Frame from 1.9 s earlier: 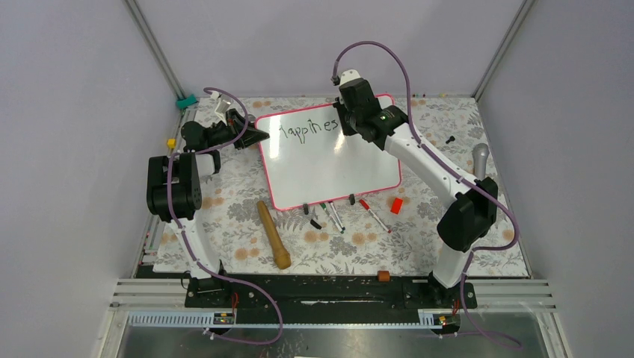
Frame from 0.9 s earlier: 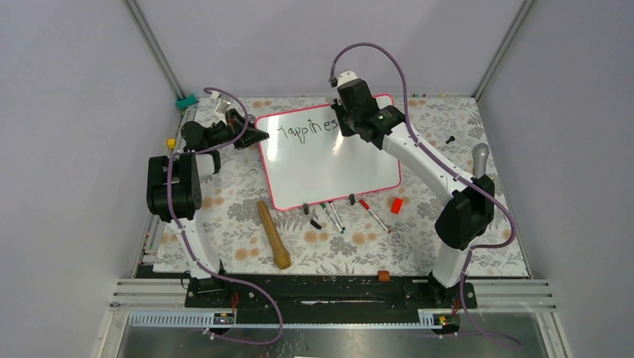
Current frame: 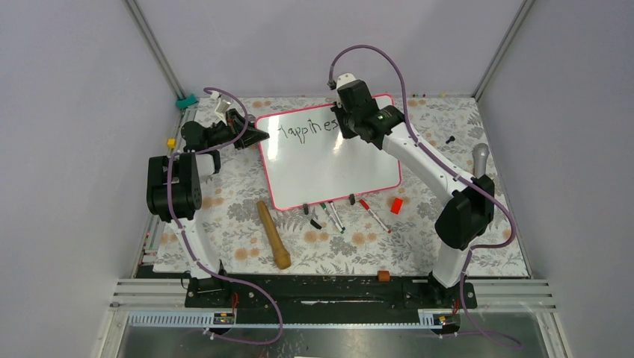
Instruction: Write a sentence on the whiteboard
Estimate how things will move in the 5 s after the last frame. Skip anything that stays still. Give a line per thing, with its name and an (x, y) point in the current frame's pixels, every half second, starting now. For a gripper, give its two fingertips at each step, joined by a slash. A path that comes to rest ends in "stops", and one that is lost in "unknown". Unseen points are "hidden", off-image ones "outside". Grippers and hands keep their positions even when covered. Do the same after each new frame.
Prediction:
whiteboard marker: (333, 109) (335, 109) (334, 111) (336, 111) (341, 118) (351, 120) (360, 116) (361, 116) (359, 118) (332, 125) (322, 126)
robot's right gripper: (346, 127)/(348, 126) (349, 127)/(351, 126) (349, 130)/(351, 129) (347, 131)/(349, 130) (347, 124)/(350, 123) (350, 128)/(352, 127) (366, 120)/(368, 120) (364, 118)/(366, 118) (362, 121)/(364, 120) (332, 128)/(335, 127) (328, 137)/(330, 136)

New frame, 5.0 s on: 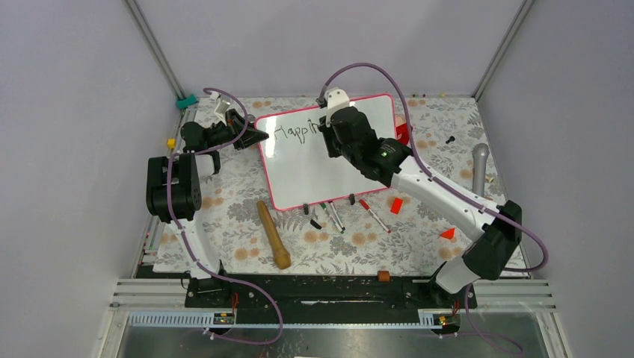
robot's right gripper: (326, 137)/(329, 136) (324, 151)/(326, 150) (325, 150)/(327, 149) (312, 157)/(314, 156) (299, 169)/(301, 168) (292, 172)/(294, 170) (288, 166)/(290, 165) (287, 164)/(289, 162) (286, 164)/(288, 163) (285, 167)/(287, 166) (290, 180)/(292, 178)

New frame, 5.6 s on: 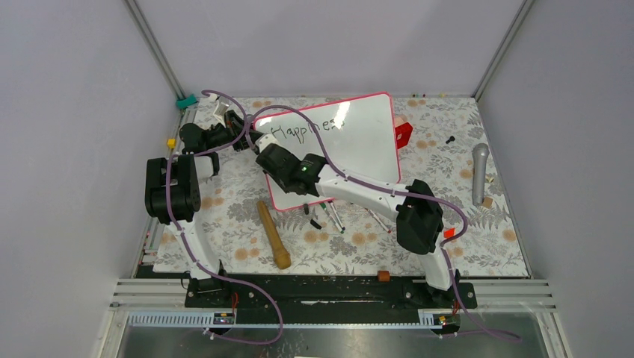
robot's right gripper: (289, 178)/(290, 177) (282, 168)/(284, 166) (281, 169)/(283, 167) (281, 168)/(283, 166) (285, 168)/(287, 166) (290, 169)/(292, 167) (294, 163)/(296, 162) stops

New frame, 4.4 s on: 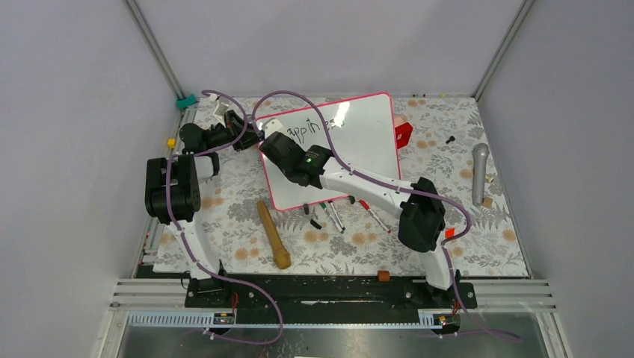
robot's right gripper: (294, 162)/(295, 161) (294, 162)/(296, 161) (299, 166)/(301, 164) (296, 163)/(298, 161) (297, 168)/(299, 167) (295, 166)/(297, 164) (296, 168)/(298, 166) (299, 173)/(301, 172) (300, 170)/(303, 169) (303, 164)/(305, 163) (305, 174)/(307, 172)

